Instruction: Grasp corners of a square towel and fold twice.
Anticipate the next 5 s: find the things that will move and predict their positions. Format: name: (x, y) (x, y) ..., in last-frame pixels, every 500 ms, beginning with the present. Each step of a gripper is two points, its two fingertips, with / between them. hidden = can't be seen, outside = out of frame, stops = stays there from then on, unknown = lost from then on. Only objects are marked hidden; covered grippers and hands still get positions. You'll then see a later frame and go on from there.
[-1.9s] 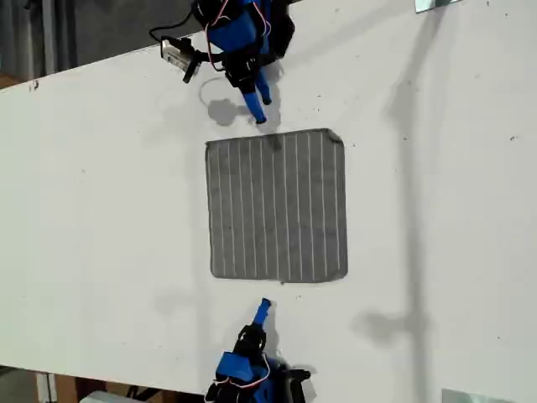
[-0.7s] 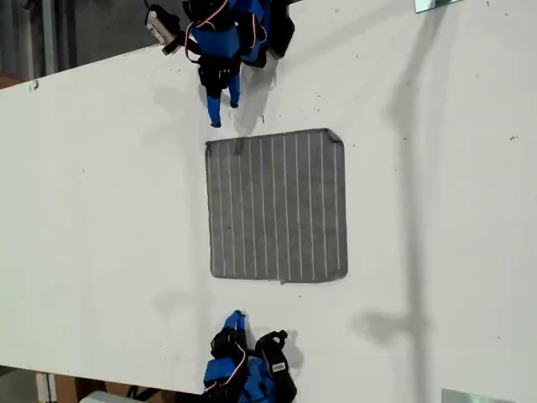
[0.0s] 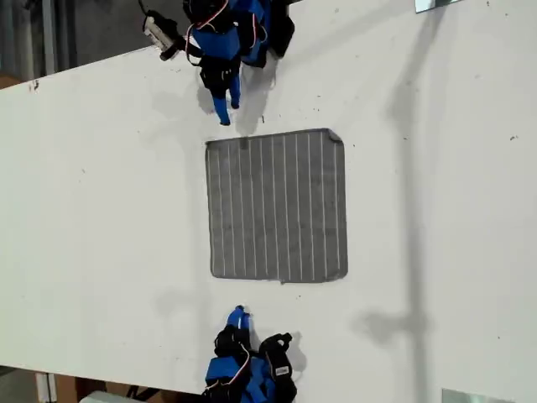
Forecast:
left gripper: (226, 123)/(235, 107) (250, 155)/(251, 132) (279, 162)/(274, 139) (310, 158)/(301, 137) (342, 153)/(329, 135) (338, 154)/(331, 134) (336, 148)/(330, 134) (334, 134)/(331, 130) (329, 144)/(326, 140) (324, 151)/(321, 147) (322, 154)/(319, 150)
right gripper: (240, 306)/(247, 315) (241, 301)/(249, 313) (241, 299)/(250, 312) (241, 298)/(251, 312) (242, 297)/(251, 312) (242, 297)/(252, 311) (243, 297)/(252, 311) (247, 296)/(256, 308) (260, 299)/(268, 310) (289, 289)/(293, 304) (317, 272)/(318, 290)

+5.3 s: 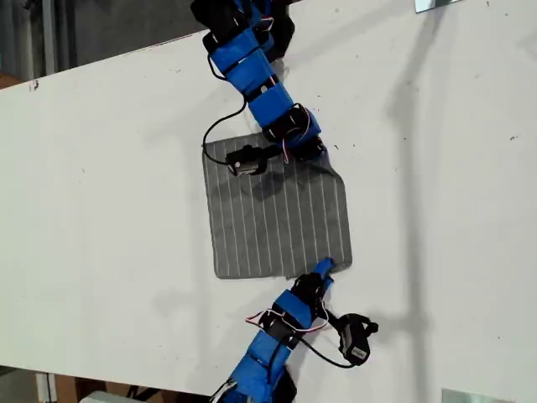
gray striped towel: (277, 206) (278, 206) (278, 206) (278, 207) (278, 207) (278, 207) (275, 207) (267, 209) (250, 207) (239, 203) (235, 205)
left gripper: (322, 154)/(319, 150) (324, 155)/(321, 151) (327, 156)/(323, 152) (328, 157)/(325, 153) (329, 158)/(326, 154) (330, 159)/(326, 154) (315, 154)/(312, 150) (291, 155)/(290, 151) (259, 153)/(259, 149) (228, 143)/(229, 138) (218, 145)/(219, 141)
right gripper: (330, 260)/(331, 280) (334, 260)/(334, 280) (339, 259)/(338, 280) (340, 258)/(339, 277) (333, 258)/(334, 269) (327, 257)/(328, 262) (321, 260)/(323, 264) (301, 264)/(302, 268) (261, 265)/(262, 270) (236, 268)/(237, 273) (217, 272)/(218, 276)

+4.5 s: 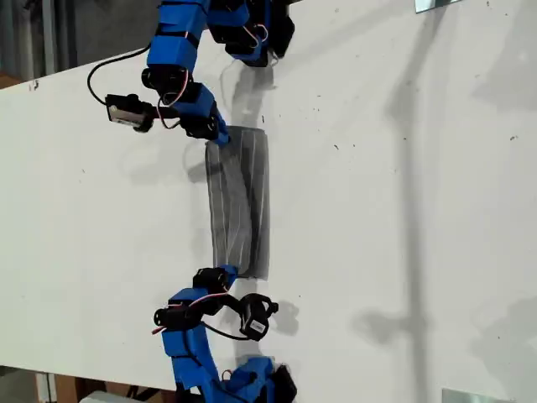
gray striped towel: (238, 202) (235, 205) (233, 206) (234, 204) (235, 204) (235, 204) (235, 204) (235, 204) (235, 204) (234, 195) (233, 185)
left gripper: (226, 142)/(227, 138) (218, 145)/(219, 141) (215, 147)/(216, 142) (220, 145)/(222, 141) (231, 152)/(228, 134) (224, 150)/(220, 123) (229, 144)/(227, 116) (238, 139)/(237, 111) (242, 153)/(239, 124) (237, 146)/(236, 125) (233, 139)/(233, 127)
right gripper: (235, 269)/(236, 273) (216, 272)/(217, 276) (210, 269)/(210, 273) (216, 268)/(217, 273) (221, 262)/(220, 276) (219, 266)/(219, 282) (225, 288)/(228, 305) (234, 313)/(238, 329) (236, 313)/(242, 327) stops

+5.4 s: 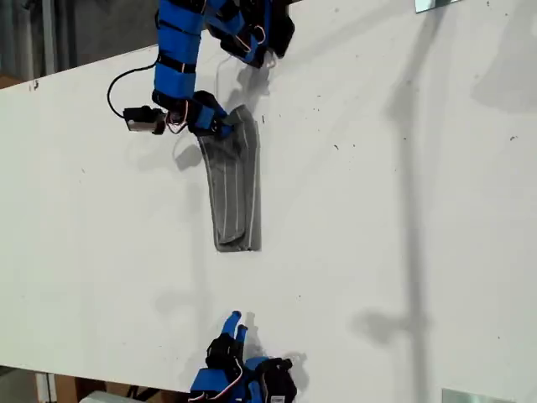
gray striped towel: (232, 178) (234, 190) (235, 202) (232, 191) (226, 163) (224, 153) (227, 163) (229, 167) (231, 167) stops
left gripper: (229, 133)/(231, 128) (227, 160)/(228, 155) (224, 186)/(225, 181) (218, 173)/(219, 169) (210, 134)/(211, 129) (206, 124)/(207, 119) (208, 148)/(208, 143) (207, 160)/(207, 151) (205, 166)/(203, 148) (204, 172)/(199, 145) (229, 142)/(229, 122)

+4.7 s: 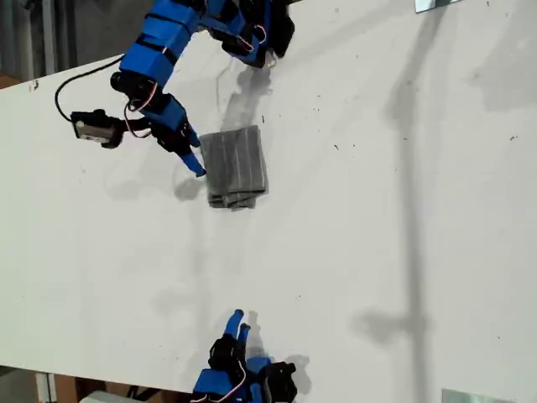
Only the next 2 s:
left gripper: (203, 174)/(198, 144) (242, 126)/(244, 111) (258, 118)/(262, 104) (279, 109)/(280, 96) (291, 100)/(291, 89)
right gripper: (240, 311)/(246, 326) (243, 307)/(250, 319) (248, 301)/(256, 314) (257, 298)/(262, 312) (272, 301)/(273, 308)

